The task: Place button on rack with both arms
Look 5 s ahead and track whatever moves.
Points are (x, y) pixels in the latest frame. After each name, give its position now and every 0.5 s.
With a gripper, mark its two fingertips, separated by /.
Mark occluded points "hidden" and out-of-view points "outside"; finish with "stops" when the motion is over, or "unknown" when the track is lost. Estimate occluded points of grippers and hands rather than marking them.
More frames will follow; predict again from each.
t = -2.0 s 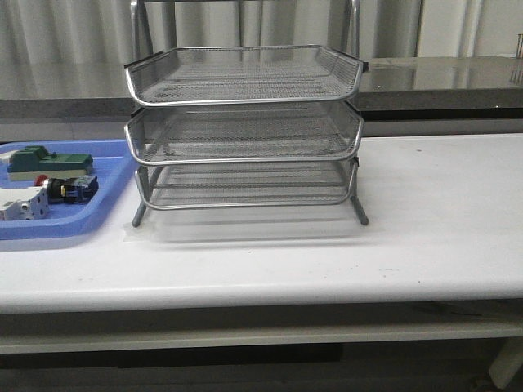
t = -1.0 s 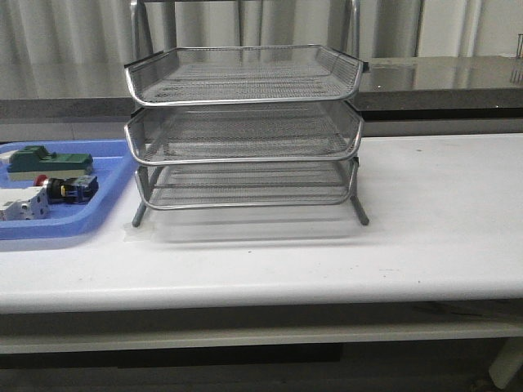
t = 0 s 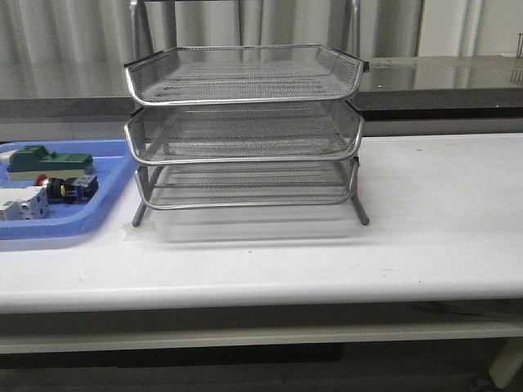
silver mesh tray: (244, 132) (244, 132) (244, 132) (244, 132) (244, 132) (244, 132) (244, 133) (242, 138) (241, 154) (240, 159) (239, 164)
robot's right gripper: outside outside (482, 87)/(512, 116) (404, 119)/(425, 144) (360, 131)/(377, 153) (336, 136)/(352, 157) (326, 150)/(335, 161) (327, 165)/(333, 174) (347, 202)/(354, 212) (347, 206)/(369, 233) (359, 167)/(393, 203)

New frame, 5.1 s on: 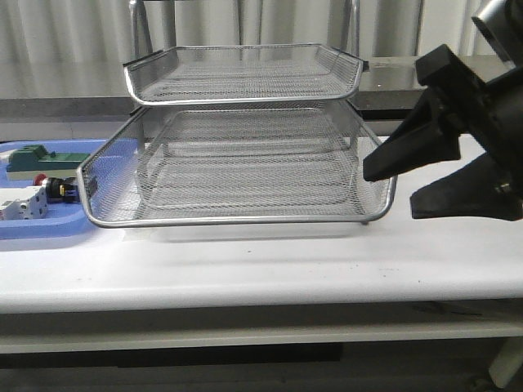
robot's right gripper: (371, 172)/(407, 207) outside outside outside outside stops

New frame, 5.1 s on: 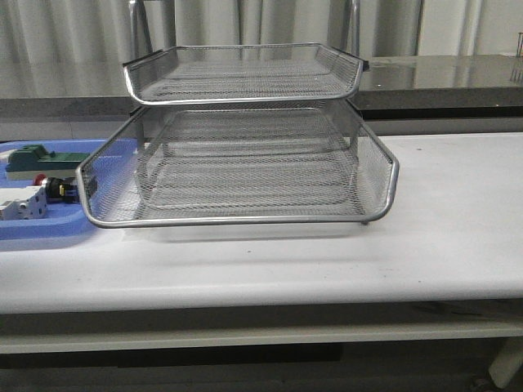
red push button switch: (67, 189) (67, 189) (67, 189) (67, 189) (67, 189) (67, 189) (65, 189) (63, 180) (60, 135) (39, 65) (20, 22)
robot's left gripper: outside (8, 69)/(38, 84) (58, 125)/(73, 143) (65, 157)/(76, 175) (70, 178)/(80, 197) (71, 180)/(81, 200) (72, 186)/(81, 205) (75, 193)/(79, 203) (77, 132)/(84, 142) (52, 56)/(62, 65) outside

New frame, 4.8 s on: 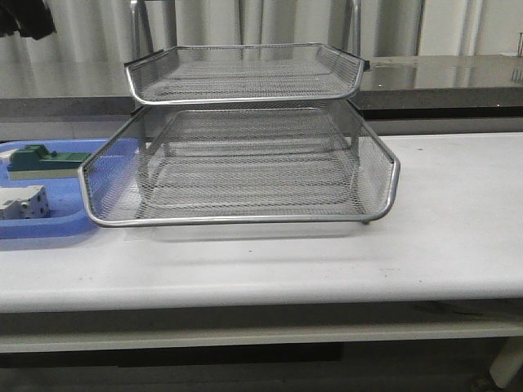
red push button switch: (20, 22) hidden (185, 57) (226, 136) (233, 152) (240, 167) (244, 172) stops
robot's left gripper: (25, 18)/(36, 27) outside (215, 58)/(223, 67) (256, 140)/(264, 152) (261, 157)/(270, 170) (261, 155)/(272, 171) (259, 150)/(274, 171) (232, 64)/(256, 76) outside outside outside

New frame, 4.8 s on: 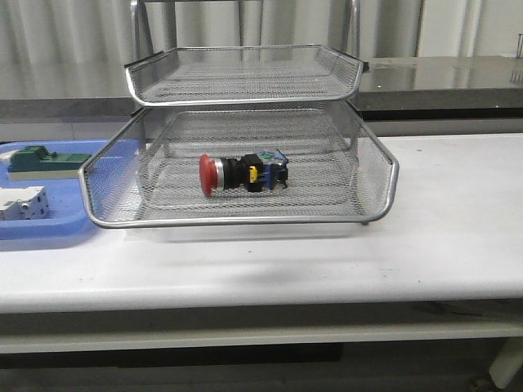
red push button switch: (244, 172) (244, 172) (244, 172) (244, 172) (244, 172) (244, 172) (244, 172) (244, 172) (248, 158) (249, 141) (249, 128)
silver mesh tray: (239, 165) (239, 165) (239, 165) (239, 165) (239, 165) (239, 165) (239, 165) (239, 165) (243, 153) (244, 140) (244, 129)
robot's right gripper: outside outside outside outside outside outside (361, 256)/(361, 256) (272, 289)/(272, 289) (269, 256)/(269, 256) (284, 189)/(284, 189) (287, 185)/(287, 185)

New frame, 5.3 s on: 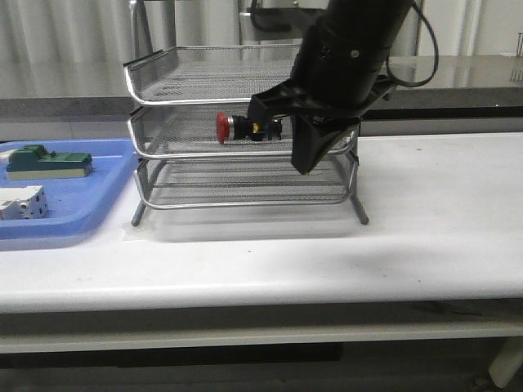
robot's right gripper: (300, 166)/(300, 166) (427, 99)/(427, 99) outside outside outside outside outside stops

